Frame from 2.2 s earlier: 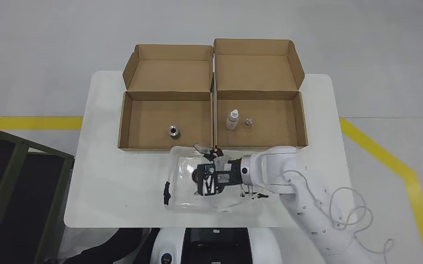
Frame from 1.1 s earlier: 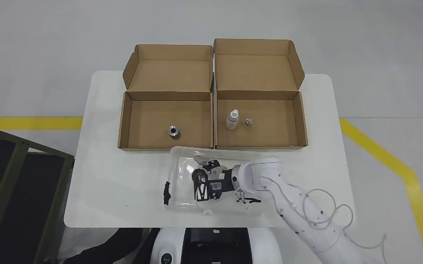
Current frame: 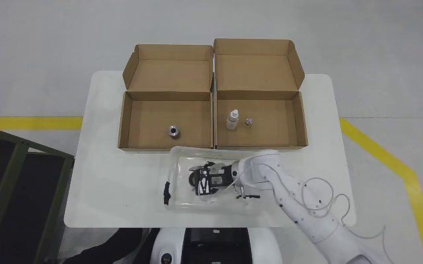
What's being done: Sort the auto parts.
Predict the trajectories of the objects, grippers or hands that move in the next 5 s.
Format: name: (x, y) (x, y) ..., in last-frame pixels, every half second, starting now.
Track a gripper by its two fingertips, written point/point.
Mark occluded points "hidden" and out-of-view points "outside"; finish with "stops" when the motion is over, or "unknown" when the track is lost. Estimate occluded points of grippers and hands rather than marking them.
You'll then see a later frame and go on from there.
black cylindrical metal sleeve: (196, 179) (194, 178) (196, 171) (197, 165) (214, 145) (237, 125) (237, 128) (215, 142) (196, 146) (187, 137) (184, 124)
robot's right gripper: (193, 189)/(192, 170) (191, 188)/(190, 167) (190, 188)/(188, 164) (193, 179)/(192, 152) (204, 160)/(206, 131) (229, 139)/(236, 109) (233, 139)/(240, 108) (209, 157)/(211, 128) (190, 159)/(191, 135) (181, 150)/(182, 128) (177, 133)/(180, 113)

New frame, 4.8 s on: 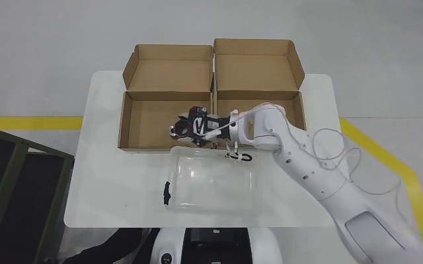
black cylindrical metal sleeve: (183, 128) (186, 118) hidden hidden hidden hidden (196, 127) stops
robot's right gripper: (178, 140)/(181, 119) (179, 127)/(184, 108) (184, 128)/(188, 111) (184, 132)/(188, 115) (183, 136)/(189, 113) (179, 142)/(187, 101) (188, 147)/(198, 100) (216, 146)/(231, 101) (251, 140)/(273, 99) (278, 145)/(307, 108) (296, 156)/(328, 122)

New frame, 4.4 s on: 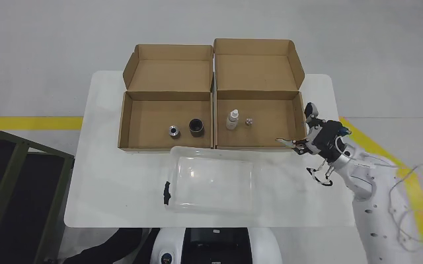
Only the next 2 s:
robot's right gripper: (275, 141)/(303, 105) (293, 155)/(325, 121) (304, 157)/(338, 124) stops

